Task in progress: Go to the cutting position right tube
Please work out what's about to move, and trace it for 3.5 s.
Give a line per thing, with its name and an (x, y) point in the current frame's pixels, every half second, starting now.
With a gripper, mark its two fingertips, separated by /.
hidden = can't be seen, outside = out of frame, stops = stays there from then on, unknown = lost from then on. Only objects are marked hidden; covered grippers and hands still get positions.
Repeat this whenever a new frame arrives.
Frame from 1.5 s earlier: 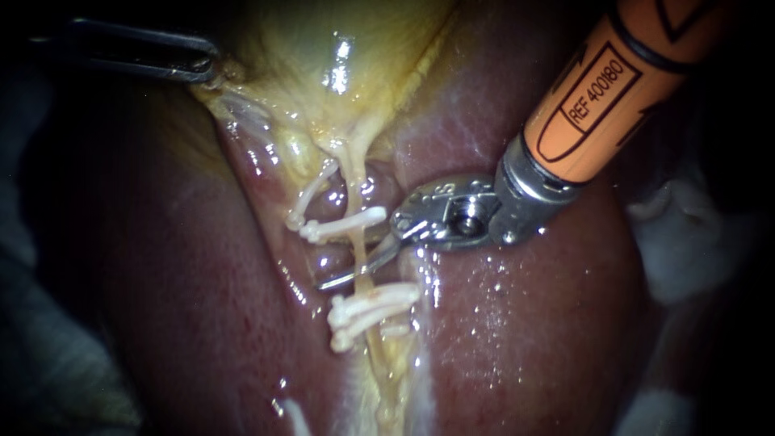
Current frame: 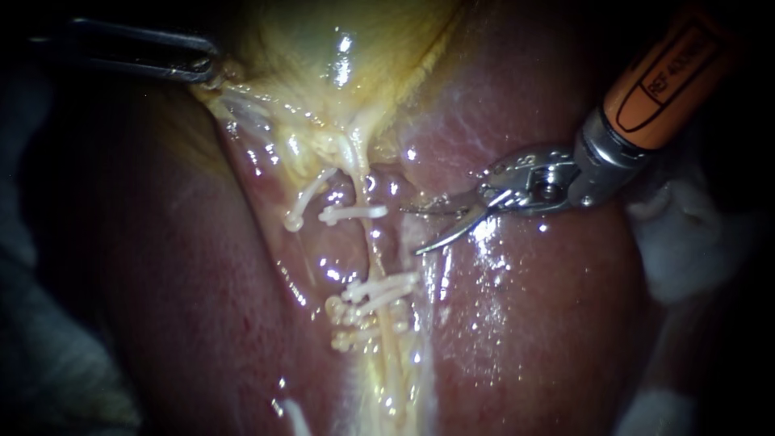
right gripper: (401, 211)/(417, 253) (397, 216)/(408, 258) (379, 219)/(386, 263) (339, 240)/(338, 285) (307, 246)/(316, 292) (296, 251)/(309, 298) (291, 245)/(311, 291) (292, 248)/(314, 299)

